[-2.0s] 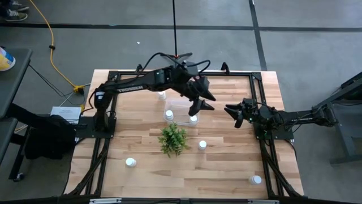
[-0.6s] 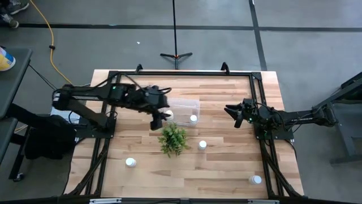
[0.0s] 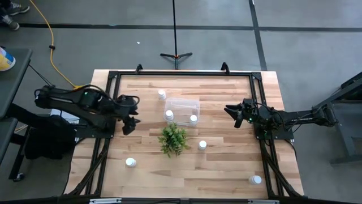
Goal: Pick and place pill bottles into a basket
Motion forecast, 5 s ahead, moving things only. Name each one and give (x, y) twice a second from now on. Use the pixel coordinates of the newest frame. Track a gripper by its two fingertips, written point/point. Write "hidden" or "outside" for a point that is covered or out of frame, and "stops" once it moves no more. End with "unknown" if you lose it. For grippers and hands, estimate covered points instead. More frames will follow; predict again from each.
robot's left gripper: (138, 113)/(140, 121) (127, 115)/(129, 122) (125, 128)/(125, 135) (126, 131)/(126, 138) (125, 139)/(127, 150) (121, 142)/(128, 151) (121, 145)/(132, 150) (123, 150)/(134, 156) (124, 152)/(136, 160) (122, 156)/(132, 166) (125, 157)/(135, 167)

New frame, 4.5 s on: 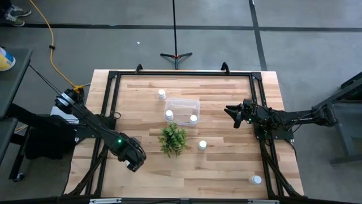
robot's left gripper: (122, 156)/(132, 166) (125, 157)/(135, 167) (127, 155)/(136, 166) (127, 156)/(133, 168) (126, 156)/(132, 168) (126, 156)/(133, 168) (126, 156)/(133, 167) (127, 158)/(132, 166) (127, 159)/(131, 165) (127, 159)/(130, 166) (131, 160)/(133, 167)

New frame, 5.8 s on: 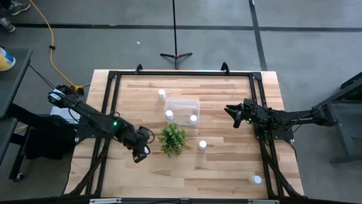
white pill bottle: (145, 150) (155, 143) (164, 137) (169, 133) (171, 125) (175, 114) (181, 107) (184, 105) (186, 104) stops
robot's left gripper: (141, 147)/(144, 153) (148, 140)/(150, 146) (161, 133)/(161, 139) (165, 130)/(164, 137) (167, 121)/(167, 128) (171, 110)/(171, 117) (178, 104)/(179, 109) (182, 102)/(183, 108) (183, 100)/(184, 107) stops

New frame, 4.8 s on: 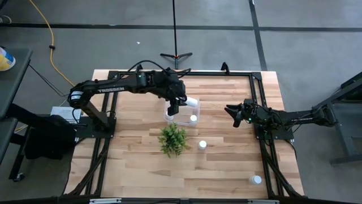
white pill bottle: (189, 101) (185, 105) (182, 109) (179, 113) (178, 114) stops
robot's left gripper: (186, 97)/(186, 104) (187, 102)/(187, 110) (180, 106)/(179, 113) (178, 109)/(177, 116) (176, 110)/(175, 117) (178, 111)/(176, 117) (177, 111)/(175, 117) (177, 110)/(175, 118) (182, 105)/(180, 114) (197, 103)/(197, 113) (204, 104)/(204, 113)

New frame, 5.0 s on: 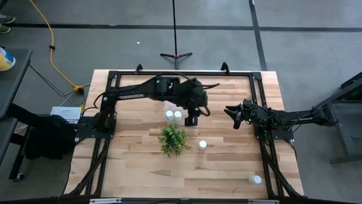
robot's left gripper: (204, 104)/(204, 113) (185, 99)/(185, 106) (152, 98)/(154, 104) (140, 104)/(141, 109) (141, 109)/(141, 115) (143, 112)/(143, 113) stops
robot's right gripper: (224, 110)/(225, 107) (224, 111)/(225, 108) (224, 111)/(225, 108) (224, 110)/(225, 108) (225, 106)/(226, 103) (225, 107)/(226, 105) (225, 107)/(226, 105) (225, 112)/(225, 104) (220, 112)/(220, 103) (221, 125)/(220, 117) (223, 141)/(222, 132)

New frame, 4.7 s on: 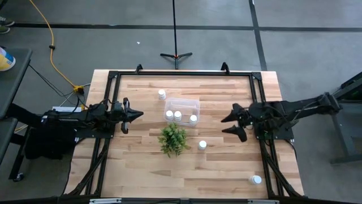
robot's right gripper: (222, 131)/(220, 122) (222, 144)/(221, 135) (211, 147)/(210, 137) (203, 149)/(202, 139) (201, 150)/(200, 140) (202, 150)/(200, 140) (202, 149)/(200, 139) (201, 147)/(200, 137) (201, 148)/(201, 139) stops

